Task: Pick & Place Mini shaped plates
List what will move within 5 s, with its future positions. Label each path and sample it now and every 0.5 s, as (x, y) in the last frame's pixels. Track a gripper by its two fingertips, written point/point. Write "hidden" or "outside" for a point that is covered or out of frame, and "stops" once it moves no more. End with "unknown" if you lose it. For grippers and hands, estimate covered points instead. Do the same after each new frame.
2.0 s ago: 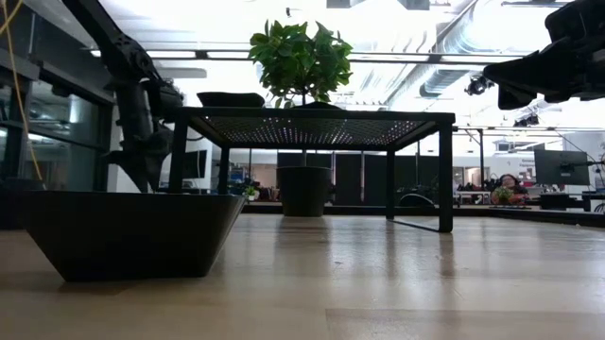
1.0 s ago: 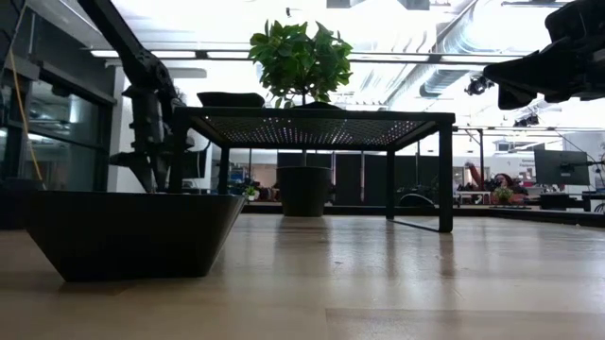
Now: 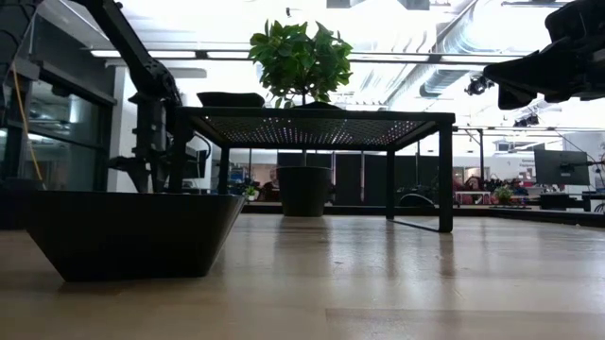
small black square plate: hidden hidden hidden hidden hidden hidden hidden (169, 174) (179, 132) (191, 94) (227, 57)
robot's left gripper: (146, 201)/(158, 198) (145, 206)/(157, 205) (144, 207)/(157, 205) (146, 209)/(153, 208) (146, 209)/(152, 209) (149, 209)/(150, 209) (155, 192)/(155, 192) (164, 165)/(164, 165) (176, 128)/(176, 128) (180, 90)/(180, 90) (214, 54)/(214, 54)

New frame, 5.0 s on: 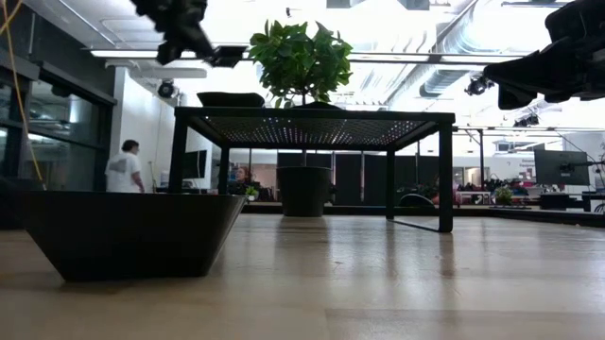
small black square plate: (227, 57) (279, 43) (330, 46) (372, 58) (367, 89) (369, 101) (372, 106) (374, 104) (374, 93) (373, 81) (373, 75)
robot's left gripper: (214, 54)/(214, 54) (266, 43)/(266, 43) (326, 38)/(326, 38) (355, 58)/(355, 58) (350, 81)/(350, 81) (346, 96)/(346, 96) (352, 99)/(352, 99) (352, 99)/(352, 99) (354, 87)/(354, 87) (351, 72)/(352, 72) (353, 70)/(353, 70)
robot's right gripper: (486, 72)/(485, 72) (486, 72)/(485, 72) (486, 72)/(485, 72) (486, 72)/(485, 72) (485, 71)/(485, 72) (485, 71)/(485, 72) (485, 72)/(485, 72) (485, 72)/(485, 72) (485, 72)/(485, 72) (521, 58)/(521, 58) (511, 65)/(510, 65)

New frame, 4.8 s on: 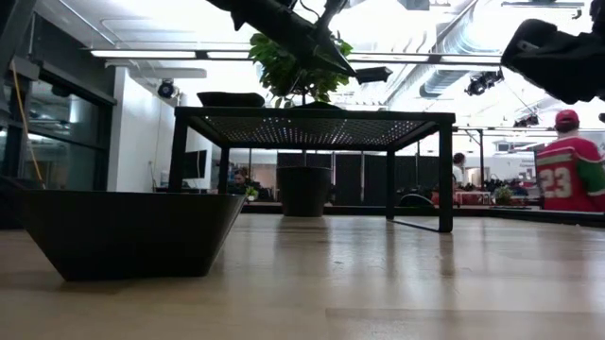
small black square plate: (372, 75) (373, 75) (373, 74) (372, 67) (374, 59) stops
robot's left gripper: (352, 71)/(352, 71) (353, 71)/(353, 71) (353, 71)/(353, 71) (359, 60)/(359, 59) (358, 53)/(358, 53) stops
robot's right gripper: (514, 63)/(513, 63) (511, 65)/(510, 65) (474, 31)/(474, 31) (448, 46)/(448, 46) (406, 41)/(408, 43) (386, 51)/(398, 59) (386, 55)/(394, 61) (388, 57)/(390, 59) stops

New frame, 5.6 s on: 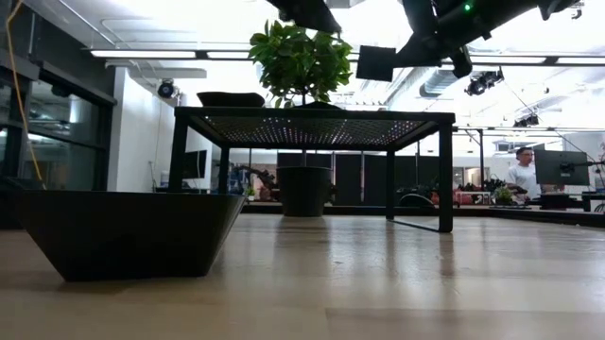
small black square plate: (376, 63) (376, 74) (373, 90) (369, 107) hidden hidden hidden hidden hidden hidden hidden
robot's left gripper: (332, 28)/(338, 27) (288, 3)/(291, 4) (278, 20)/(277, 21) (272, 39)/(270, 42) (273, 38)/(270, 40) (273, 38)/(270, 40) (265, 46)/(262, 47) (264, 47)/(261, 48) (255, 53)/(251, 54) (222, 82)/(218, 81) (171, 145)/(172, 140)
robot's right gripper: (389, 65)/(389, 65) (398, 74)/(398, 74) (386, 85)/(386, 85) (383, 106)/(383, 106) (384, 107)/(384, 107) (385, 108)/(389, 113) (387, 90)/(393, 102) (391, 101)/(392, 101) (390, 110)/(390, 110) (410, 79)/(410, 79) (428, 61)/(428, 61)

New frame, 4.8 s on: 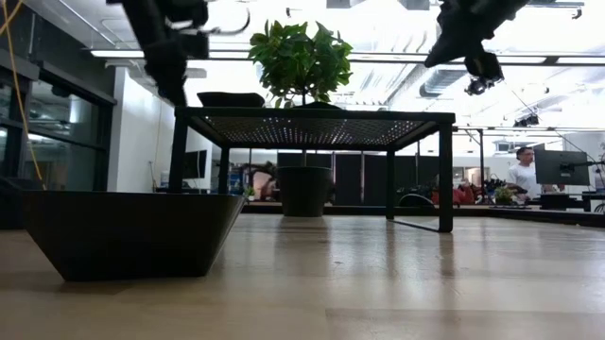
small black oval plate: hidden hidden hidden hidden hidden hidden hidden (146, 179) (166, 144) (186, 97) (220, 32)
robot's left gripper: (186, 115)/(186, 113) (149, 179)/(153, 174) (138, 201)/(140, 197) (139, 211)/(141, 207) (138, 211)/(139, 207) (137, 209)/(138, 209) (134, 205)/(134, 205) (150, 171)/(150, 171) (165, 140)/(165, 140) (173, 98)/(173, 98) (210, 29)/(210, 29)
robot's right gripper: (424, 66)/(424, 66) (430, 53)/(430, 53) (436, 52)/(436, 52) (437, 50)/(437, 50) (438, 50)/(438, 50) (438, 50)/(438, 50) (441, 47)/(441, 47) (459, 47)/(459, 47) (470, 43)/(470, 43) (463, 45)/(463, 45) (404, 21)/(404, 21)

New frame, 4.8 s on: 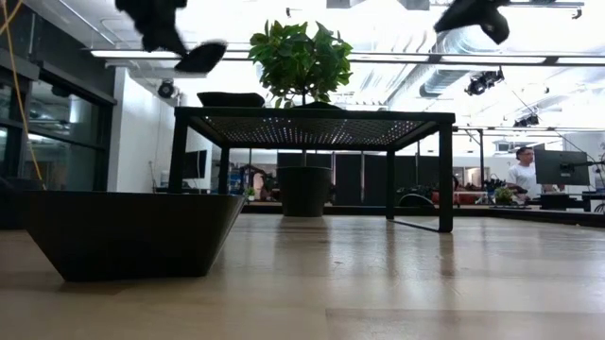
small black oval plate: (200, 59) (242, 0) hidden hidden hidden hidden hidden hidden hidden hidden (394, 0)
robot's left gripper: (190, 59)/(190, 59) outside outside outside outside outside outside outside outside outside outside
robot's right gripper: (434, 30)/(434, 30) outside outside outside outside outside outside outside outside outside outside

